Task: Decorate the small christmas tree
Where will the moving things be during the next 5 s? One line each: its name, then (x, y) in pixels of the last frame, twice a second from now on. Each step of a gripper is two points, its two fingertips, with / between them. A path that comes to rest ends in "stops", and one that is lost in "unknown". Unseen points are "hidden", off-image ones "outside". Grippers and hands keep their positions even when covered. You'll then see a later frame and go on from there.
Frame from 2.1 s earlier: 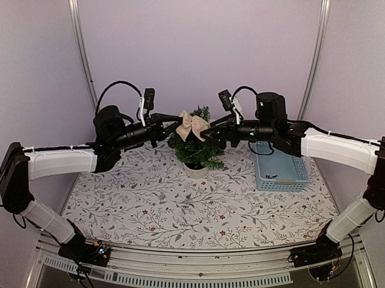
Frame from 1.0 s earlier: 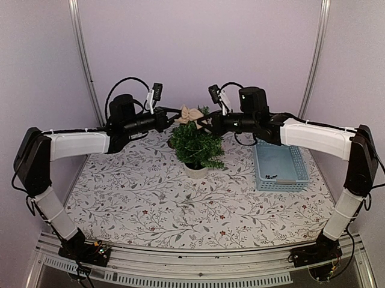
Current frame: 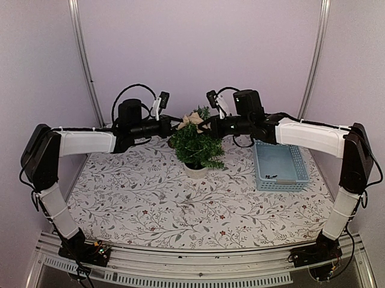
red berry sprig: (271, 177) (271, 177) (271, 177) (271, 177) (271, 177) (268, 175) (267, 167) (266, 166) (266, 166) hidden hidden
robot's left gripper: (183, 122)/(184, 122) (177, 119)/(182, 121) (159, 105)/(171, 108) (147, 108)/(161, 111) (148, 114)/(161, 116) (148, 112)/(161, 115) (147, 112)/(160, 114) (146, 111)/(159, 113) (145, 112)/(158, 115) stops
robot's right gripper: (200, 126)/(200, 126) (197, 128)/(204, 125) (216, 114)/(227, 111) (266, 142)/(276, 142) (272, 170)/(279, 170) (272, 177)/(275, 177) (268, 160)/(276, 160) (266, 161)/(279, 163) (262, 161)/(281, 162) (263, 169)/(283, 167) (274, 164)/(290, 163)

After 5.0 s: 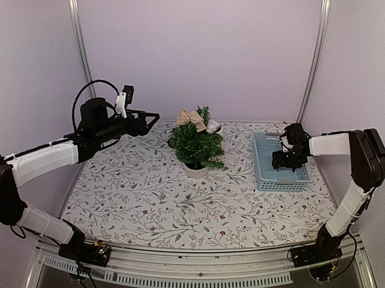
red berry sprig: hidden hidden (273, 161) (258, 144) (242, 127) (216, 155) (207, 179) (205, 199) (205, 205) (204, 208) (201, 201)
robot's left gripper: (144, 114)/(158, 116) (144, 113)/(158, 116) (137, 112)/(153, 113) (123, 117)/(139, 112) (148, 120)/(159, 131) (181, 140)/(181, 163) (198, 168)/(195, 188) (200, 187)/(196, 204) (201, 196)/(196, 210) (204, 204)/(200, 212) (202, 205)/(201, 205)
robot's right gripper: (273, 164)/(289, 163) (272, 164)/(281, 164) (276, 167)/(277, 167) (279, 149)/(279, 149) (249, 132)/(249, 132) (222, 161)/(222, 161) (212, 187)/(212, 187) (212, 204)/(212, 204) (212, 210)/(212, 210) (211, 213)/(211, 213) (211, 215)/(208, 209)

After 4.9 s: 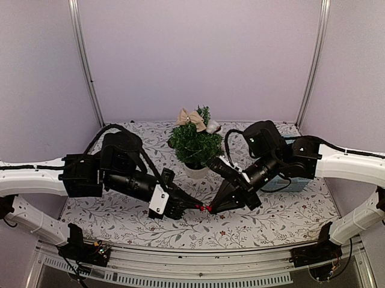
red berry sprig: (204, 208) (188, 173) (173, 147) (172, 147) (180, 147) (182, 148) (180, 153) (182, 157) stops
robot's left gripper: (202, 206)/(202, 206) (193, 184)/(193, 184) (162, 143)/(162, 143) (168, 149)/(168, 149) (179, 147)/(179, 147) (181, 149)/(181, 149) (178, 148)/(183, 150) (166, 148)/(176, 153) (166, 156)/(174, 162) (167, 152)/(171, 162) (172, 155)/(173, 163)
robot's right gripper: (210, 213)/(210, 213) (215, 193)/(211, 175) (219, 160)/(230, 140) (223, 153)/(238, 137) (223, 152)/(239, 136) (224, 152)/(240, 136) (224, 152)/(240, 136) (224, 153)/(240, 137) (223, 154)/(239, 138) (223, 156)/(237, 139) (222, 157)/(236, 140)

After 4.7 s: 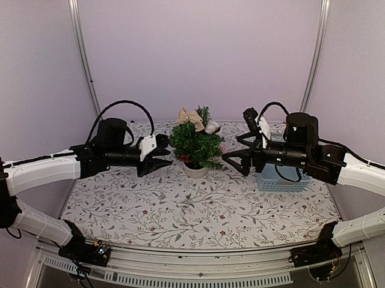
robot's left gripper: (169, 154)/(171, 163) (175, 154)/(176, 162) (176, 155)/(177, 161) (178, 154)/(178, 158) (178, 153)/(178, 153) (175, 149)/(175, 149) (180, 154)/(180, 154) (184, 153)/(184, 153) (186, 153)/(186, 154) (182, 148)/(184, 154) (174, 145)/(176, 152)

